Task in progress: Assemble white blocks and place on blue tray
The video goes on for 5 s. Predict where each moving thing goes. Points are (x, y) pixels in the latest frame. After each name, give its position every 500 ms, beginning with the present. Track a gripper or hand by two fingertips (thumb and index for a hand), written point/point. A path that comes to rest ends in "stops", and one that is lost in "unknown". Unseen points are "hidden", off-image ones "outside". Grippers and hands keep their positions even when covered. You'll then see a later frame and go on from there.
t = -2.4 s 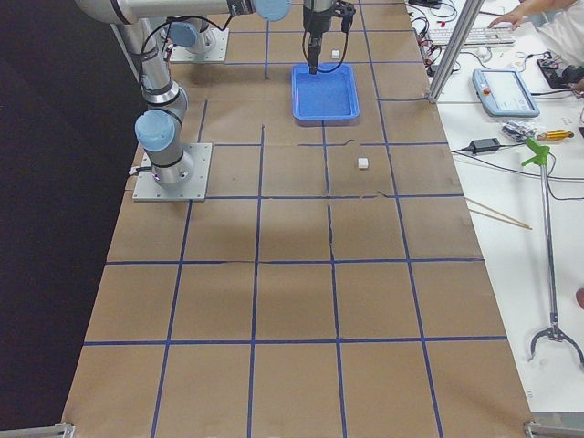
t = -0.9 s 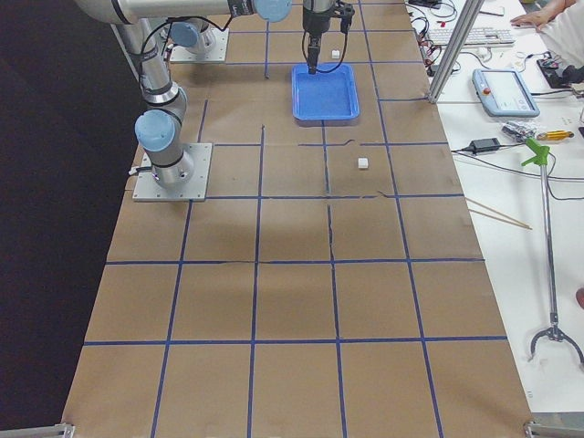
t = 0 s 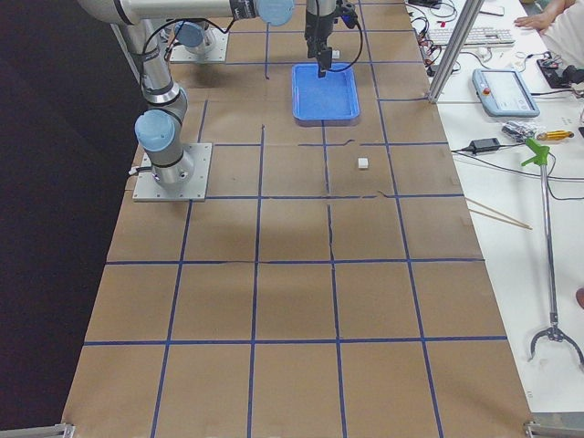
white block: (336, 55) hidden hidden hidden hidden hidden (323, 74) (321, 80) (319, 85) stops
robot's left gripper: (331, 10)/(333, 22) (337, 33)/(339, 45) (333, 46)/(334, 57) (333, 52)/(333, 57) (335, 49)/(334, 53) (332, 60)/(326, 63) (322, 77)/(315, 77) (320, 85)/(312, 85) (322, 90)/(311, 89) (328, 80)/(307, 81) (322, 46)/(301, 47)
robot's right gripper: (312, 59)/(321, 77) (312, 69)/(333, 83) (322, 90)/(350, 95) (345, 109)/(373, 108) (353, 130)/(378, 130) (354, 150)/(377, 150) (350, 159)/(373, 159) (348, 162)/(370, 162) (355, 162)/(365, 161) (363, 158)/(372, 157) (358, 141)/(367, 140)

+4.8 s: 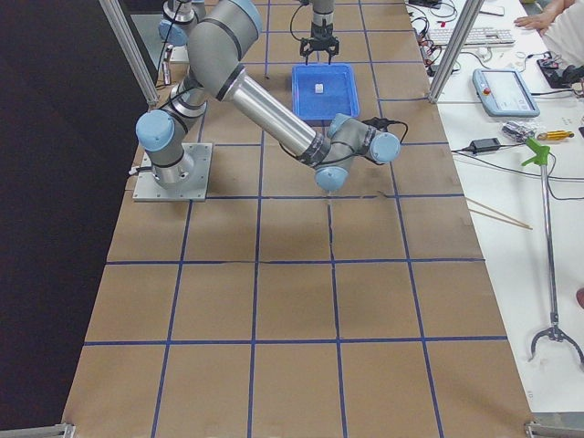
human hand: (527, 27)/(514, 23) (527, 27)/(514, 23) (533, 29)/(517, 24) (539, 31)/(520, 25) (545, 34)/(523, 25) outside outside outside outside outside outside
robot's left gripper: (326, 62)/(305, 62) (316, 25)/(296, 29) (315, 1)/(305, 11) outside outside stops
robot's right gripper: (363, 150)/(372, 149) (346, 124)/(355, 123) (334, 100)/(343, 100) (326, 90)/(334, 90) (319, 92)/(327, 92) stops

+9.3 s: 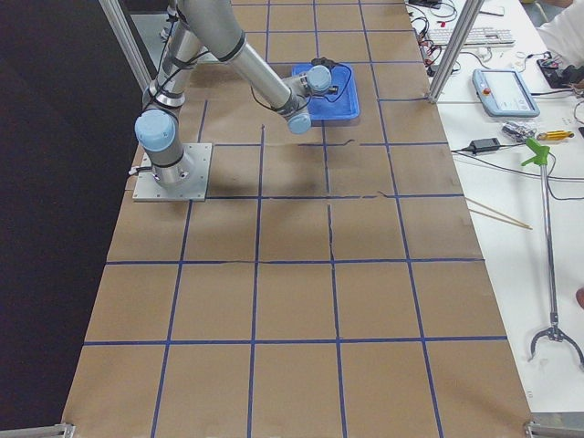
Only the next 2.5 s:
robot's right gripper: (311, 89)/(328, 92) (311, 84)/(331, 90) (320, 88)/(338, 100) (326, 89)/(340, 105) (319, 77)/(322, 95) (312, 66)/(310, 84)

